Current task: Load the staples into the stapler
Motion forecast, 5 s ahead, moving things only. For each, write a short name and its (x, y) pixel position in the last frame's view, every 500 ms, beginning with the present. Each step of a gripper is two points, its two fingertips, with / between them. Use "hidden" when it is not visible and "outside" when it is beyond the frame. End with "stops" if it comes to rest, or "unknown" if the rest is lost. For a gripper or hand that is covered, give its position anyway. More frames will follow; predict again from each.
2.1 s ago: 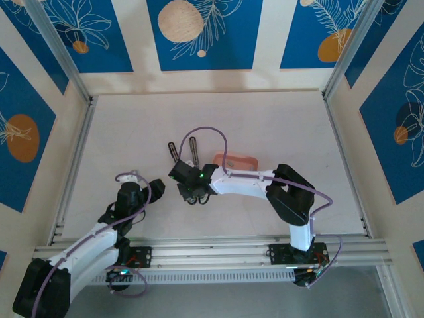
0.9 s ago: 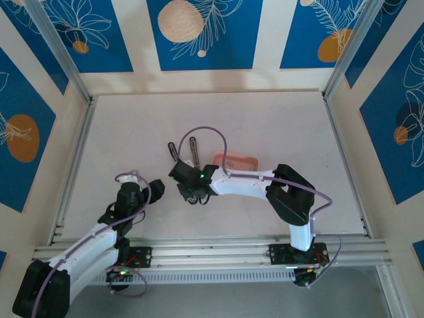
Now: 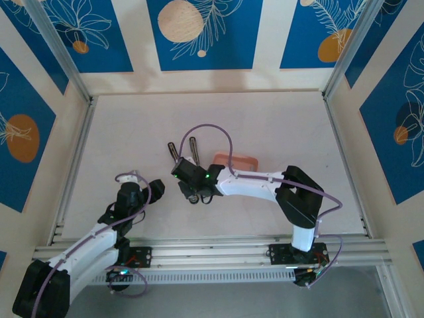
robot's right gripper: (188, 184)/(190, 183) (189, 186)/(191, 185) (190, 189)/(192, 188) (190, 189)/(192, 188) (191, 190)/(193, 189) (191, 191)/(193, 190) (188, 191)/(194, 188) (180, 172)/(190, 167) (175, 166)/(185, 161) (176, 166)/(184, 162) (176, 167)/(181, 165)

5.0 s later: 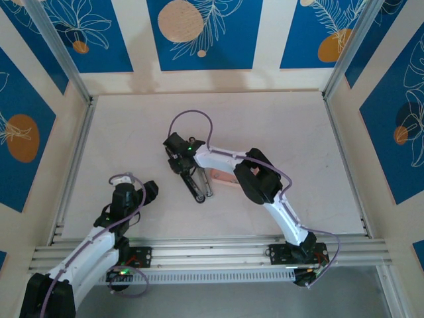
black stapler: (185, 176) (195, 193) (206, 195) (208, 197) (210, 198) (211, 199) (208, 200) (205, 202) (198, 205) (191, 209) (189, 210)
silver staple strip: (194, 187) (206, 206) (221, 209) hidden hidden hidden hidden hidden (214, 209) (206, 213) (205, 214)
robot's left gripper: (139, 192)/(153, 184) (140, 189)/(154, 182) (151, 173)/(165, 175) (170, 167)/(178, 176) (185, 173)/(189, 188) (190, 183)/(192, 193) (191, 187)/(192, 193) (189, 188)/(190, 195) (185, 193)/(186, 200) (178, 197)/(179, 204) (178, 198)/(179, 205)
robot's right gripper: (176, 167)/(181, 165) (185, 184)/(189, 181) (194, 188)/(198, 185) (203, 196)/(204, 191) (201, 196)/(201, 190) (200, 200)/(200, 194) (199, 201)/(200, 192) (203, 193)/(206, 182) (212, 188)/(218, 183) (219, 189)/(226, 188) (222, 198)/(230, 199)

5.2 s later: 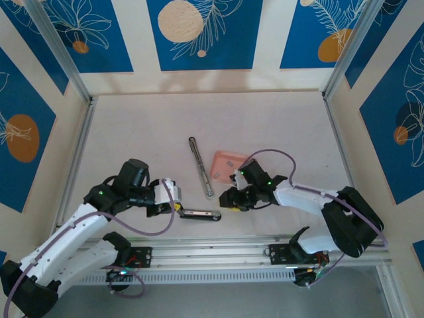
black stapler: (189, 211) (188, 211) (189, 210) (195, 212) (199, 211) (200, 209) (201, 208) (195, 201) (167, 182) (160, 181) (153, 179)
robot's left gripper: (179, 198)/(179, 205) (178, 198)/(178, 205) (181, 196)/(182, 203) (195, 202)/(195, 208) (209, 203)/(209, 209) (215, 202)/(215, 208) (218, 202)/(218, 208) (208, 189)/(211, 195) (163, 164)/(168, 166) (146, 166)/(151, 165) (144, 166)/(150, 165)
robot's right gripper: (220, 205)/(227, 207) (214, 211)/(219, 212) (214, 211)/(217, 212) (212, 210)/(215, 210) (211, 206)/(214, 206) (230, 201)/(236, 204) (236, 200)/(243, 203) (235, 191)/(242, 194) (213, 175)/(222, 174) (195, 159)/(205, 153) (193, 154)/(203, 148)

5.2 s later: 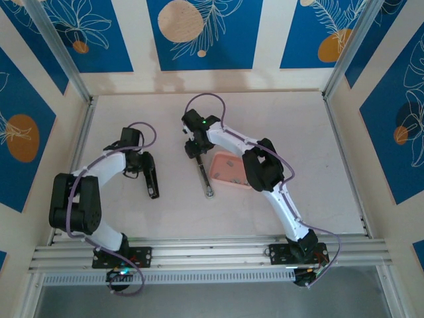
light grey stapler: (201, 168) (203, 167) (205, 168) (210, 175) (216, 183) (218, 188) (219, 192) (222, 195) (221, 197) (222, 199) (215, 193)
robot's left gripper: (144, 166)/(150, 164) (146, 166)/(152, 164) (142, 164)/(157, 160) (152, 147)/(165, 143) (176, 151)/(184, 156) (189, 167)/(193, 180) (193, 168)/(197, 180) (196, 166)/(199, 179) (202, 169)/(202, 182) (203, 175)/(203, 181) (201, 173)/(201, 179)
robot's right gripper: (192, 154)/(202, 149) (192, 154)/(196, 152) (192, 156)/(195, 154) (196, 157)/(200, 155) (199, 169)/(202, 166) (200, 175)/(202, 171) (202, 180)/(205, 176) (205, 180)/(207, 176) (203, 187)/(205, 183) (203, 190)/(205, 185) (210, 184)/(215, 178)

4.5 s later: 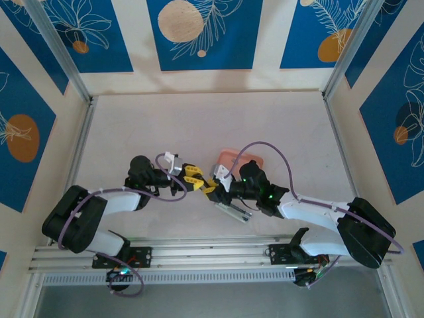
light grey stapler: (222, 199) (215, 193) (201, 195) (199, 197) (197, 199) (196, 200) (196, 200) (196, 200) (196, 200) (198, 201) (200, 201)
robot's left gripper: (203, 175)/(203, 181) (200, 173)/(201, 179) (191, 178)/(192, 185) (188, 183)/(189, 190) (188, 184)/(189, 190) (188, 184)/(189, 190) (188, 185)/(189, 191) (188, 185)/(188, 192) (190, 187)/(190, 193) (210, 191)/(210, 198) (216, 191)/(216, 197)
robot's right gripper: (203, 190)/(205, 185) (211, 184)/(215, 178) (231, 179)/(238, 177) (228, 192)/(234, 193) (217, 200)/(223, 203) (217, 203)/(222, 205) (216, 201)/(222, 204) (216, 200)/(220, 202) (214, 201)/(218, 202) (214, 201)/(217, 202) (219, 200)/(223, 202)

